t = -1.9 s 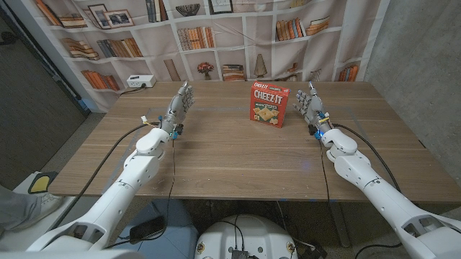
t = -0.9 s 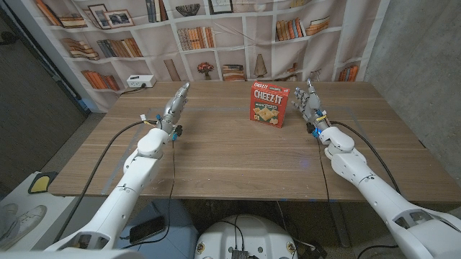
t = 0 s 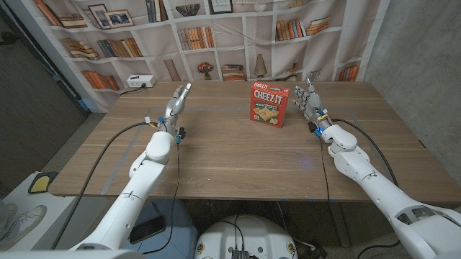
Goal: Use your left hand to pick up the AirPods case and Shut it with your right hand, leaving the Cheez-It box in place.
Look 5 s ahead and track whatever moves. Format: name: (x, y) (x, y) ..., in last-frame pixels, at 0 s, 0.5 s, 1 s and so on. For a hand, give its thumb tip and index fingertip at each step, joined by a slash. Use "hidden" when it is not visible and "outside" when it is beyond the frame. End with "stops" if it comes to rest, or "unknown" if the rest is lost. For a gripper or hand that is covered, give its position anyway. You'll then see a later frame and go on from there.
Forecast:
left robot hand: (189, 84)/(181, 86) (188, 86)/(175, 87) (186, 88)/(169, 89) (183, 89)/(162, 90) (179, 91)/(157, 91) (175, 91)/(152, 92) (174, 91)/(150, 93) stops

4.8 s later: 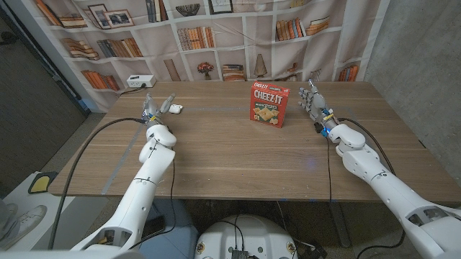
left robot hand: (174, 95)/(149, 94) (175, 95)/(148, 91) (176, 96)/(145, 86) (176, 101)/(145, 89) (176, 103)/(146, 91) (177, 105)/(147, 93) (178, 107)/(148, 96) (178, 108)/(149, 97) stops

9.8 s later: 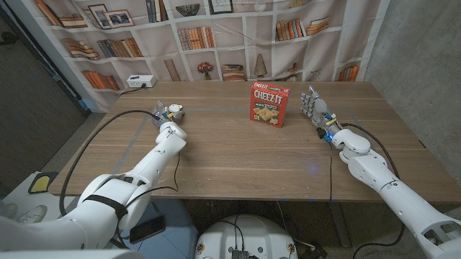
white AirPods case: (176, 109) (176, 109) (176, 109) (176, 109) (177, 109) (177, 109) (177, 107) (177, 105) (178, 101) (180, 93) (184, 85)
left robot hand: (183, 111)/(158, 100) (183, 110)/(159, 100) (183, 110)/(160, 100) (183, 110)/(161, 100) (183, 111)/(161, 100) (183, 111)/(162, 100) (183, 109)/(162, 98) (182, 108)/(161, 97) (184, 103)/(162, 92) (186, 95)/(163, 84) (189, 87)/(165, 75)

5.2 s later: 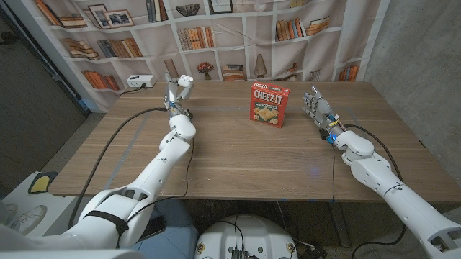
white AirPods case: (185, 81) (190, 78) (195, 75) (200, 71) (207, 69) (215, 66) (219, 64) (223, 63) (228, 62) (232, 61) (234, 60)
left robot hand: (191, 83)/(166, 71) (195, 80)/(172, 68) (200, 77)/(177, 65) (205, 74)/(182, 61) (212, 72)/(190, 58) (219, 70)/(197, 55) (223, 68)/(202, 54) (228, 67)/(207, 52) (233, 67)/(213, 51) (237, 66)/(217, 50) (240, 65)/(219, 49)
right robot hand: (313, 86)/(306, 94) (315, 86)/(308, 93) (316, 85)/(309, 92) (318, 84)/(310, 91) (322, 77)/(314, 84) (326, 70)/(317, 76) (325, 64)/(316, 70) (324, 58)/(315, 64) (321, 56)/(310, 61) (316, 55)/(305, 60) (311, 55)/(300, 60)

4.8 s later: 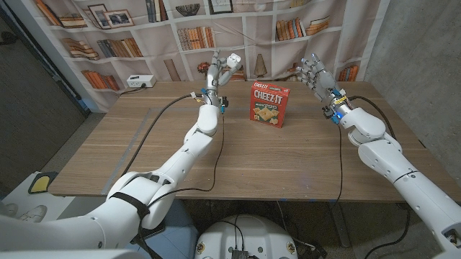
left robot hand: (239, 65)/(218, 49) (241, 64)/(220, 48) (241, 65)/(220, 48) (240, 65)/(219, 50) (241, 66)/(220, 49) (242, 66)/(222, 50) (243, 66)/(224, 51) (244, 66)/(225, 51) stops
right robot hand: (313, 55)/(303, 60) (308, 55)/(297, 60) (301, 53)/(291, 59) (296, 51)/(285, 56) (293, 49)/(282, 54) (290, 47)/(279, 53) (287, 46)/(275, 51) (283, 45)/(272, 52) (280, 45)/(268, 53) (277, 45)/(264, 54) (273, 45)/(261, 53)

